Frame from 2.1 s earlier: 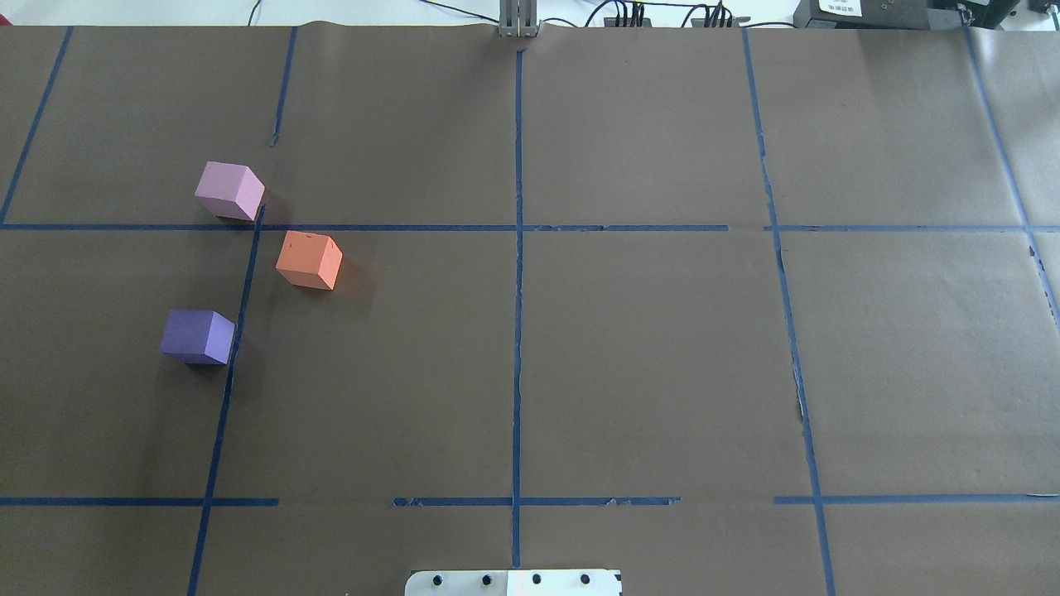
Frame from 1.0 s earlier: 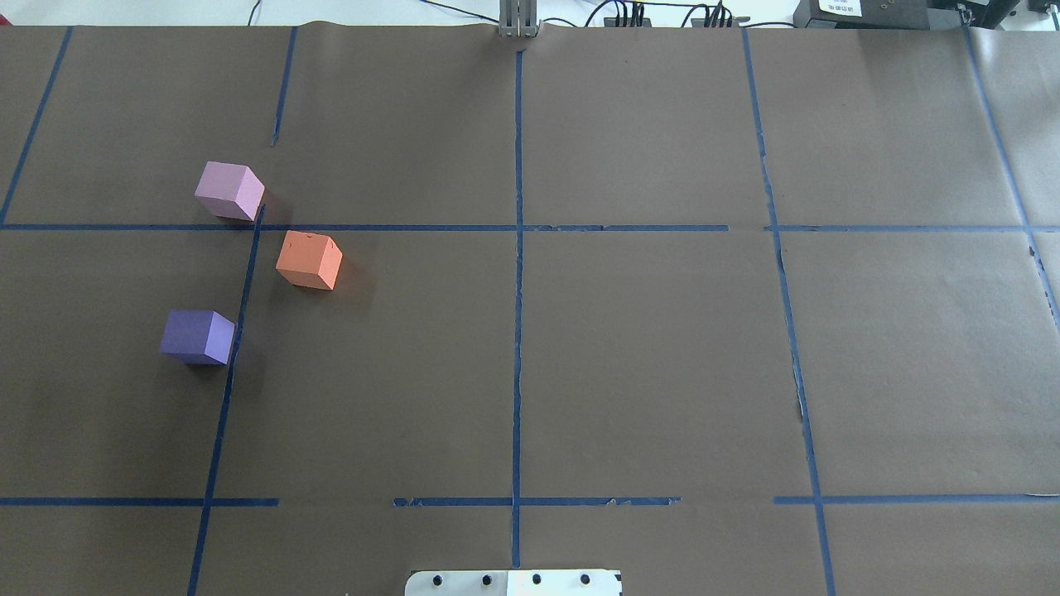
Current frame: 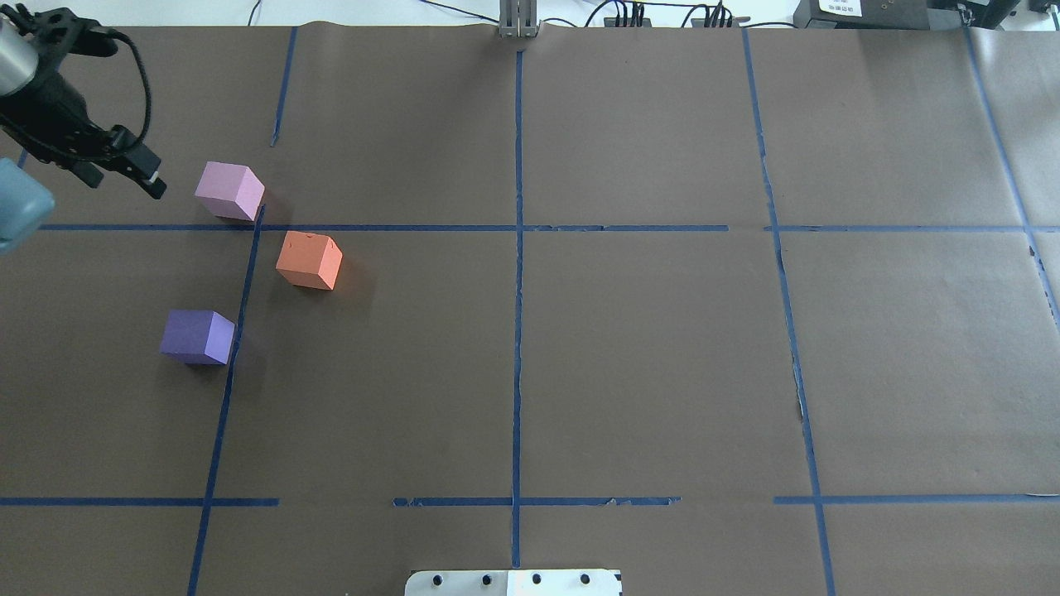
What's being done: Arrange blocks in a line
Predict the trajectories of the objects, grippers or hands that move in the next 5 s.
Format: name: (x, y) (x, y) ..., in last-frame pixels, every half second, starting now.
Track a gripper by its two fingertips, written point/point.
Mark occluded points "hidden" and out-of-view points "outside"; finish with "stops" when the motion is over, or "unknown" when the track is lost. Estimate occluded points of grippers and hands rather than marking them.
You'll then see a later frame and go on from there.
orange block: (310, 260) (310, 260) (310, 260) (310, 260) (310, 260) (310, 260) (302, 248) (291, 231) (273, 218) (219, 228) (179, 237)
robot's left gripper: (97, 182)/(156, 193) (192, 203)/(251, 214) (257, 230)/(316, 235) (263, 237)/(321, 241) (268, 245)/(325, 250) (277, 256)/(333, 262) (281, 259)/(332, 265) (294, 255)/(328, 259) (254, 213)/(290, 216) (167, 226)/(204, 229) (160, 235)/(196, 238)

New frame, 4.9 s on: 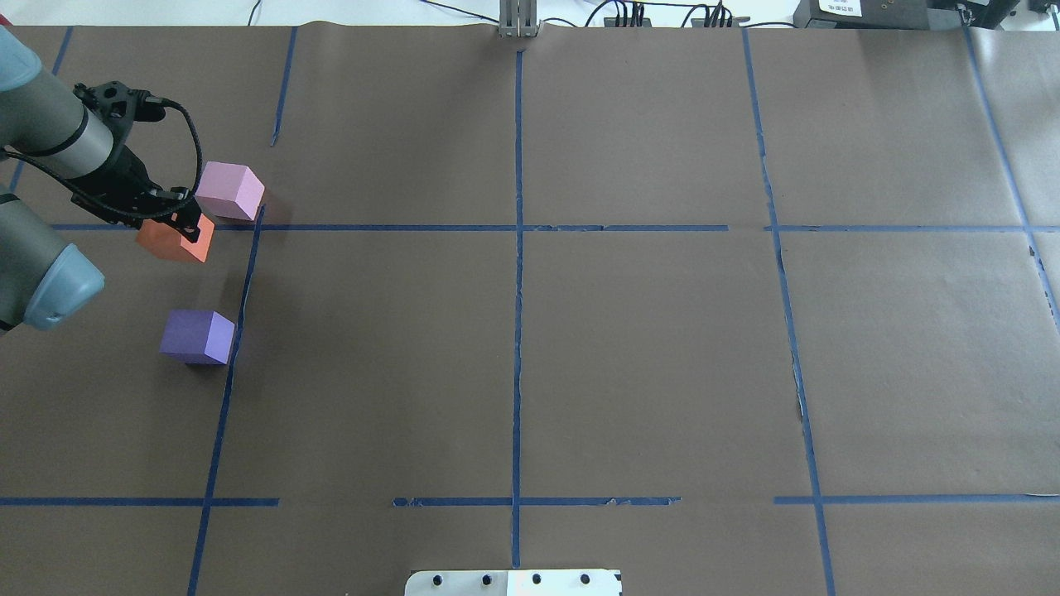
orange block: (176, 235) (193, 244) (207, 249) (212, 253) stops
robot's left gripper: (158, 234)/(194, 237) (176, 241)/(210, 244) (193, 249)/(227, 251) (195, 253)/(228, 255) (196, 256)/(229, 258) (191, 256)/(230, 259) (180, 252)/(235, 256) (160, 218)/(219, 219) (82, 160)/(149, 156) outside/(13, 158) outside

